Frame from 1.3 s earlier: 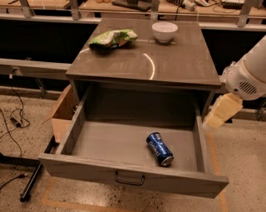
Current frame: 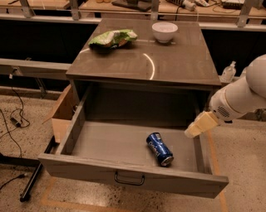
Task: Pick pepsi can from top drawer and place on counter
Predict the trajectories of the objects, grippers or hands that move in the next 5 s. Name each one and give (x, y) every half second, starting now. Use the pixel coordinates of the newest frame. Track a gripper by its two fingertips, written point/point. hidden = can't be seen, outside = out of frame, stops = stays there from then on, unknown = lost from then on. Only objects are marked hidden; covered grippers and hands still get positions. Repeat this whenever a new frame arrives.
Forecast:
blue Pepsi can: (160, 149) (160, 149) (160, 149) (160, 149) (160, 149) (158, 151) (155, 154) (164, 137) (169, 118) (172, 96) (174, 72)
robot gripper: (187, 135)/(190, 127) (176, 142)/(180, 135) (165, 150)/(170, 142) (154, 157)/(160, 148) (145, 161)/(153, 149) (141, 162)/(152, 147) (144, 159)/(154, 148) (153, 142)/(162, 132) (159, 123)/(167, 112) (163, 103)/(170, 91) (165, 80)/(171, 67)

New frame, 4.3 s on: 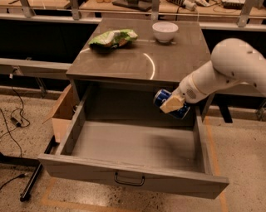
blue Pepsi can: (172, 104) (174, 80) (169, 60) (162, 42) (155, 37) (153, 46) (151, 55) (153, 57) (155, 58) stops
robot gripper: (162, 110)/(169, 99) (165, 88)/(171, 75) (161, 68)/(167, 55) (154, 50)/(160, 37) (147, 45)/(154, 33) (146, 54)/(152, 42) (145, 63)/(150, 51) (145, 64)/(152, 50) (148, 67)/(155, 49) (154, 71)/(162, 47) (164, 69)/(171, 45)

